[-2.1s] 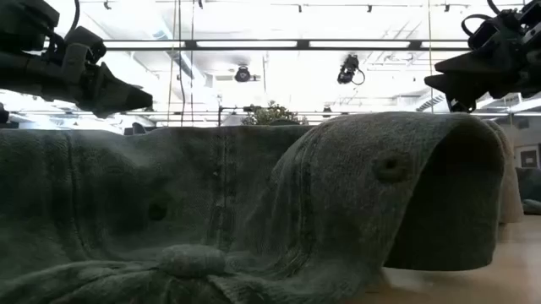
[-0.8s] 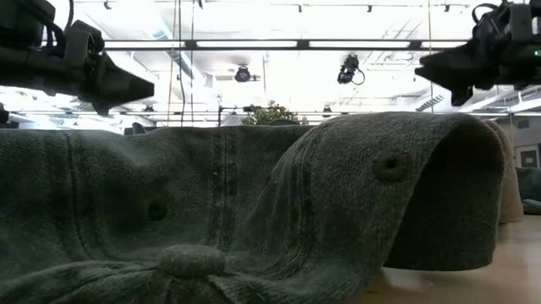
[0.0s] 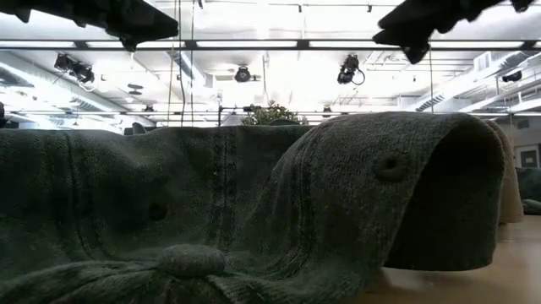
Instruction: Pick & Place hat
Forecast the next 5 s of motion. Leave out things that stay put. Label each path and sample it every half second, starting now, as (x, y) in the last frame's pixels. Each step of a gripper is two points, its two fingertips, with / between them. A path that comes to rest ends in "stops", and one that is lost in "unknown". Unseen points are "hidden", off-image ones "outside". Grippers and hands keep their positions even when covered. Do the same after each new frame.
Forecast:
tan baseball cap: (440, 173) (440, 173) (444, 177) (435, 166) (384, 82) (392, 67) hidden hidden hidden hidden hidden
robot's left gripper: (179, 32)/(178, 26) (178, 36)/(177, 28) (174, 48)/(174, 42) (173, 52)/(172, 46) stops
robot's right gripper: (376, 27)/(371, 41) (370, 100)/(362, 113) (388, 178)/(380, 177) (385, 182)/(385, 182) (371, 85)/(371, 85) (399, 66)/(399, 66) (413, 105)/(414, 105) (414, 154)/(415, 153) (410, 162)/(414, 159) (392, 129)/(397, 126) (443, 88)/(444, 96)

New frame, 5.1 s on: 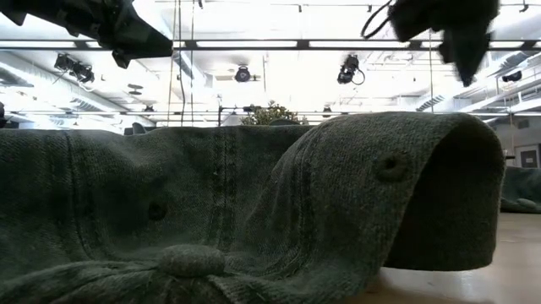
robot's left gripper: (173, 53)/(172, 46) (173, 53)/(172, 46) (174, 59)/(170, 48) (182, 72)/(176, 62) (184, 70)/(177, 59) (187, 71)/(180, 61) (187, 70)/(180, 61) (187, 70)/(181, 60) (187, 70)/(181, 60) (171, 86)/(164, 77) (104, 124)/(95, 117)
robot's right gripper: (468, 76)/(469, 87) outside outside outside outside outside (429, 69)/(429, 69) (405, 105)/(406, 105) (412, 143)/(413, 142) (406, 136)/(410, 134) (350, 108)/(353, 110)

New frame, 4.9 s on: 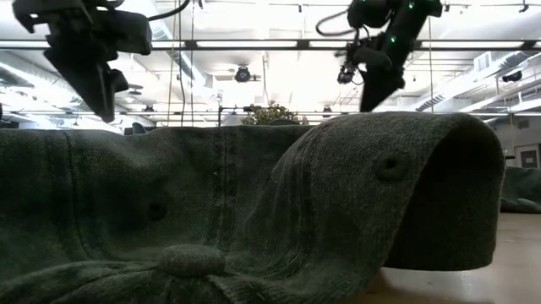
tan baseball cap: hidden hidden hidden hidden (134, 85) (181, 89) (228, 92) (279, 96) (347, 101) (401, 105) hidden
blue plastic bin: (227, 162) (227, 162) (227, 162) (227, 162) (227, 162) (229, 163) (232, 163) (235, 164) (241, 165) (246, 165) (246, 165)
robot's left gripper: (111, 122)/(104, 116) (96, 136)/(79, 128) (84, 177)/(64, 182) (102, 141)/(102, 141) (168, 61)/(168, 61) (230, 49)/(230, 49) (230, 64)/(229, 63) (219, 59)/(221, 60) (201, 37)/(205, 36) (199, 39)/(203, 38) (196, 42)/(200, 41)
robot's right gripper: (360, 113)/(364, 114) (330, 95)/(332, 101) (315, 81)/(316, 90) (288, 50)/(288, 62) outside/(229, 10) (239, 57)/(244, 60) (253, 79)/(256, 80) (288, 89)/(289, 89) (343, 45)/(344, 45) (423, 109)/(424, 109) (430, 157)/(434, 156)

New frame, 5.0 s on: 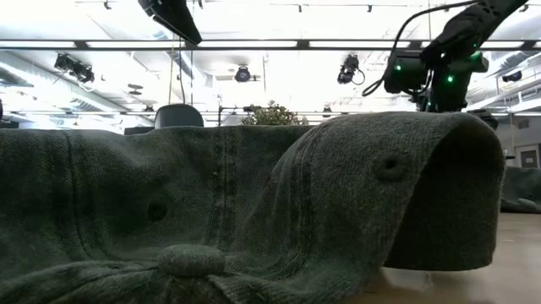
dark green baseball cap: (512, 191) (512, 191) (512, 191) (512, 191) (512, 191) (512, 191) (512, 191) (512, 191) (510, 188) (468, 148) (330, 40)
robot's left gripper: (196, 42)/(200, 41) (182, 37)/(187, 33) (140, 70)/(145, 69) (135, 97)/(139, 91) (148, 105)/(147, 98) stops
robot's right gripper: (430, 157)/(434, 156) (399, 138)/(412, 136) (351, 92)/(359, 95) (329, 59)/(331, 69) (322, 83)/(321, 93) (345, 108)/(344, 119) (459, 148)/(453, 144) (492, 159)/(480, 152) (490, 193)/(481, 182) (455, 142)/(455, 142) (312, 13)/(312, 13)

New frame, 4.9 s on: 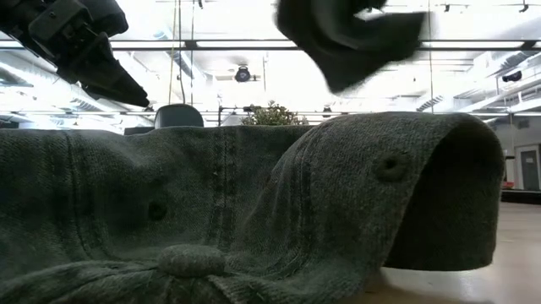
dark green baseball cap: (347, 35) (262, 59) (261, 110) hidden hidden hidden (245, 152) hidden (245, 152) stops
dark green baseball cap: (241, 211) (241, 211) (241, 211) (241, 211) (241, 211) (241, 211) (230, 213) (234, 95) (253, 35) (252, 84) (250, 120)
robot's left gripper: (149, 103)/(147, 97) (150, 102)/(147, 96) (150, 102)/(147, 96) (150, 103)/(148, 96) (151, 101)/(149, 93) (153, 97)/(153, 87) stops
robot's right gripper: (340, 27)/(340, 28) (285, 78)/(285, 79) (292, 133)/(292, 134) (285, 132)/(294, 134) (259, 63)/(263, 72) (255, 18)/(252, 46) (234, 162)/(236, 165) (247, 125)/(248, 126) (271, 10)/(271, 11) (277, 94)/(278, 95) (275, 131)/(278, 132)

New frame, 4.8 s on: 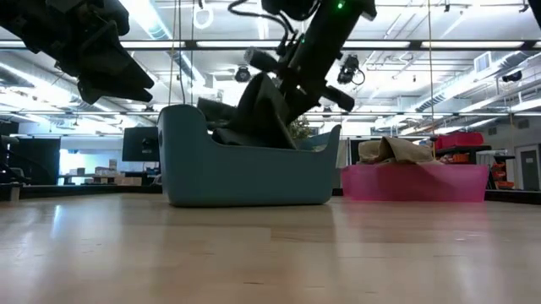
dark green baseball cap: (249, 117) (251, 123) (251, 123) (251, 123) (251, 123) (251, 123) (251, 123) (251, 123) (251, 123) (249, 128) (256, 132)
dark green baseball cap: hidden hidden hidden hidden hidden hidden (63, 80) (182, 64) (224, 78) (230, 95) (232, 105)
robot's left gripper: (152, 98)/(153, 86) (152, 93)/(152, 79) (125, 44)/(117, 15) outside outside outside outside outside (245, 60)/(246, 59) (242, 75)/(244, 74) (259, 109)/(261, 107)
robot's right gripper: (275, 126)/(277, 127) (269, 116)/(277, 119) (260, 62)/(269, 68) (256, 52)/(263, 57) (254, 50)/(262, 56) (254, 50)/(262, 56) (257, 54)/(264, 59) (291, 15)/(296, 22) (321, 24)/(326, 25) (293, 56)/(299, 57) (271, 105)/(275, 103)

